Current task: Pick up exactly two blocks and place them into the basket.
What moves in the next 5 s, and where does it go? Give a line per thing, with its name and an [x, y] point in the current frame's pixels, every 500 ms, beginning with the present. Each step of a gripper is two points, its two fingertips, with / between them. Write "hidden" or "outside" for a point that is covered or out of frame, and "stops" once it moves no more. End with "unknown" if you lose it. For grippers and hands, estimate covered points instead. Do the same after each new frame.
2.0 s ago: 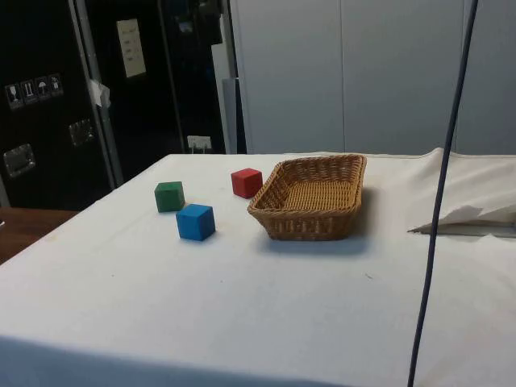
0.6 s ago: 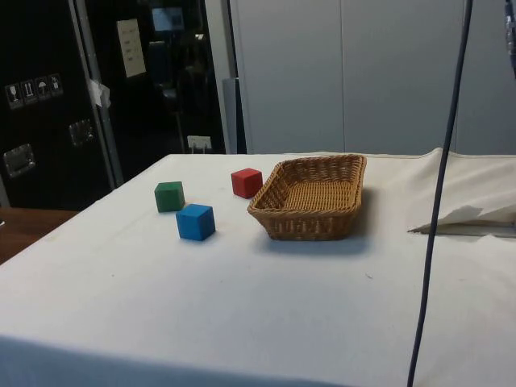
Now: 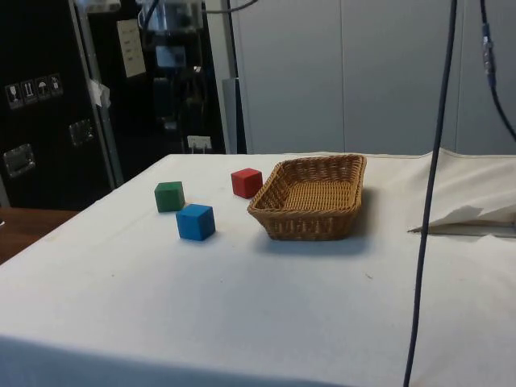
blue block: [196, 223] [196, 223] [196, 222] [197, 221] [198, 221] [203, 204] [208, 188] [225, 168] [250, 146] [280, 148] [302, 175]
black robot gripper: [173, 139]/[196, 125] [181, 173]/[202, 156] [183, 191]/[202, 174] [186, 210]/[203, 192] [189, 228]/[203, 210] [195, 211]/[208, 194] [201, 195]/[213, 179] [220, 174]/[229, 160] [246, 152]/[252, 140] [277, 154]/[281, 141] [301, 181]/[302, 166]

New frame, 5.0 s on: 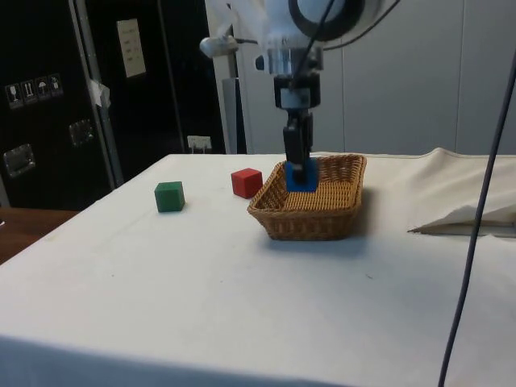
blue block: [302, 175] [306, 197] [303, 202] stops
black robot gripper: [301, 181]/[302, 166] [303, 204]/[306, 188] [301, 205]/[308, 186] [289, 188]/[298, 170] [270, 159]/[280, 146] [251, 130]/[263, 122] [227, 111]/[239, 107] [199, 108]/[214, 104] [172, 115]/[188, 110] [156, 131]/[171, 124] [158, 149]/[172, 140]

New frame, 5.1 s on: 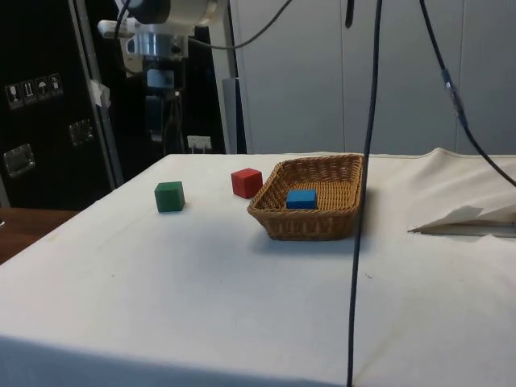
green block: [169, 197] [169, 197] [169, 197] [169, 197] [170, 196] [171, 195] [173, 177] [176, 160] [182, 144] [194, 131] [205, 119]
black robot gripper: [159, 153]/[173, 143] [146, 160]/[160, 150] [144, 179]/[156, 166] [159, 193]/[169, 178] [161, 198]/[169, 184] [163, 204]/[170, 189] [165, 186]/[173, 173] [167, 167]/[175, 156] [172, 151]/[181, 141] [184, 136]/[193, 127] [196, 124]/[204, 115]

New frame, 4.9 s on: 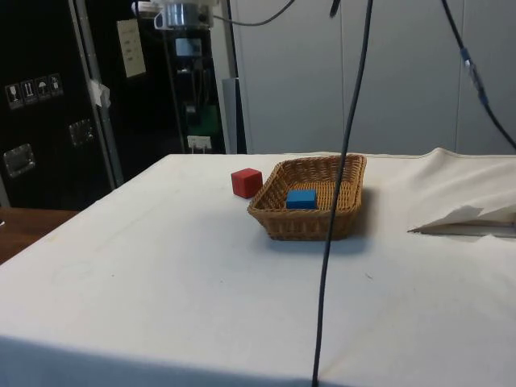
green block: [203, 120] [214, 117] [225, 118] [241, 120] [257, 126] [264, 130] [272, 136] [283, 144] [297, 152] [311, 168] [311, 183]
black robot gripper: [193, 124]/[202, 116] [204, 121]/[212, 113] [216, 122]/[224, 114] [232, 126]/[240, 117] [248, 132]/[255, 122] [255, 137]/[263, 126] [263, 144]/[270, 133] [273, 151]/[281, 140] [287, 159]/[295, 147] [302, 177]/[310, 163] [299, 173]/[313, 158]

